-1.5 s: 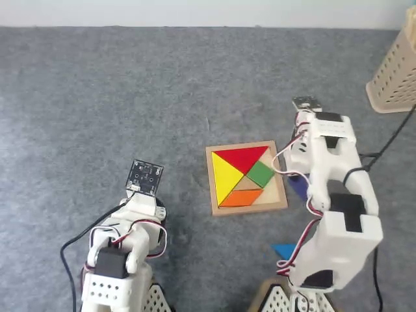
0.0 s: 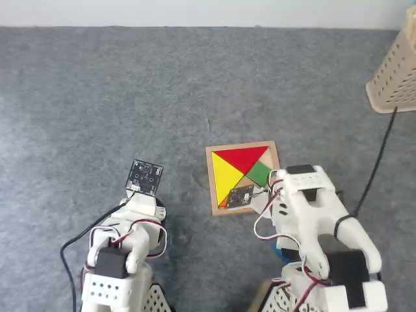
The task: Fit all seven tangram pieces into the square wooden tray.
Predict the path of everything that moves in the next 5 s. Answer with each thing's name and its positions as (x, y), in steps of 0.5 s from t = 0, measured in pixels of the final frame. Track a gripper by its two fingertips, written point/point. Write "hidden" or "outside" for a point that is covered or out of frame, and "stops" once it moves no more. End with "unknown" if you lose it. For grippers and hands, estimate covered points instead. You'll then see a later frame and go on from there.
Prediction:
small blue triangle: (285, 252) (285, 232) (286, 219) (286, 214) (293, 221) (294, 221) (292, 220) (294, 205) hidden (267, 153) (267, 156)
right gripper: (288, 260)/(292, 239) (290, 240)/(299, 221) (291, 226)/(304, 209) (293, 220)/(308, 203) (288, 224)/(304, 208) (287, 224)/(301, 211) (285, 220)/(298, 210) (288, 195)/(300, 185) (279, 168)/(288, 157) (268, 157)/(271, 144) (270, 157)/(266, 146)

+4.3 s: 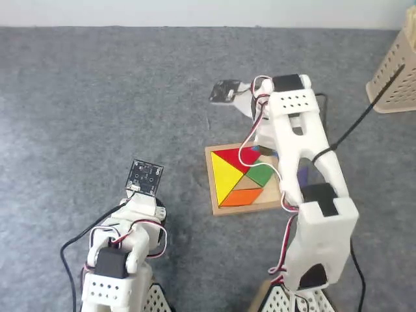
small blue triangle: (267, 151) (267, 155) (267, 158) (261, 159) (257, 160) (257, 161) (258, 162) (259, 162) hidden (254, 157) (255, 157)
right gripper: (267, 157)/(272, 144) (269, 157)/(268, 145) (271, 157)/(263, 147) (266, 160)/(257, 149) (264, 162)/(254, 147) (266, 157)/(262, 145) (268, 152)/(272, 144) (267, 158)/(275, 153) (263, 170)/(270, 166) (265, 160)/(272, 156) (269, 149)/(276, 146)

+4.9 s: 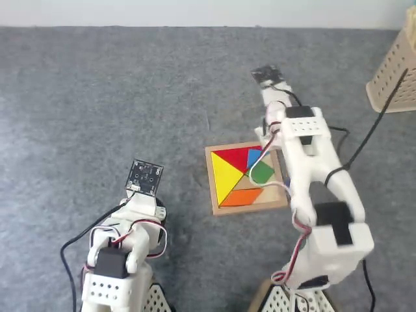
small blue triangle: (255, 157) hidden hidden hidden hidden hidden hidden hidden (267, 158) stops
right gripper: (271, 148)/(278, 145) (262, 156)/(269, 152) (253, 164)/(260, 159) (252, 167)/(259, 163) (263, 163)/(270, 160) (261, 164)/(267, 160) (260, 161)/(267, 157) (260, 157)/(266, 154) (260, 155)/(267, 152) (265, 155)/(272, 152) (266, 156)/(272, 153)

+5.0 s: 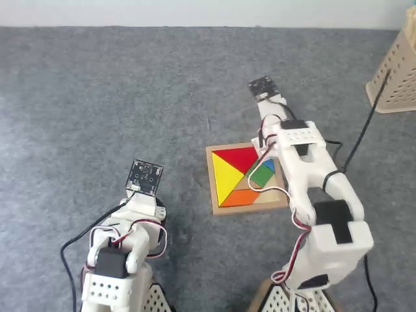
purple triangle: hidden hidden (300, 186) (307, 184) (309, 181) (308, 179) (308, 177) (308, 176) hidden hidden (309, 169)
right gripper: (266, 156)/(272, 153) (280, 173)/(287, 172) (290, 183)/(298, 182) (298, 180)/(311, 181) (301, 174)/(320, 176) (299, 172)/(321, 174) (297, 172)/(322, 176) (295, 173)/(322, 177) (293, 166)/(323, 174) (291, 158)/(323, 169) (292, 161)/(323, 172)

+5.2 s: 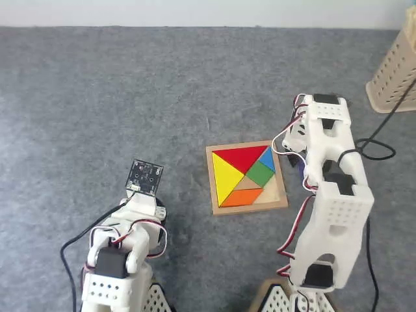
purple triangle: (309, 169) (309, 168) (309, 167) (309, 167) (307, 166) (304, 164) hidden hidden (274, 196) stops
right gripper: (293, 166)/(323, 175) (295, 162)/(321, 176) (300, 157)/(317, 174) (301, 158)/(318, 172) (300, 158)/(319, 167) (288, 162)/(307, 159) (254, 191)/(269, 180) (276, 192)/(291, 184) (297, 193)/(312, 189) (290, 192)/(303, 189) (275, 190)/(287, 187)

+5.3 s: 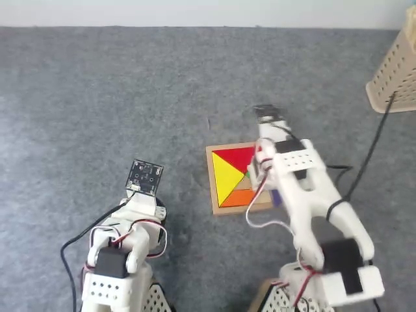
purple triangle: (277, 194) (308, 193) (315, 196) (317, 201) hidden hidden hidden (335, 194) stops
square wooden tray: (247, 177) (255, 176) stops
right gripper: (266, 189)/(277, 187) (296, 185)/(309, 184) (310, 188)/(322, 187) (312, 198)/(325, 194) (314, 194)/(329, 188) (316, 191)/(334, 181) (318, 189)/(338, 177) (318, 189)/(342, 177) (318, 183)/(341, 175) (315, 169)/(336, 166) (313, 162)/(332, 159)

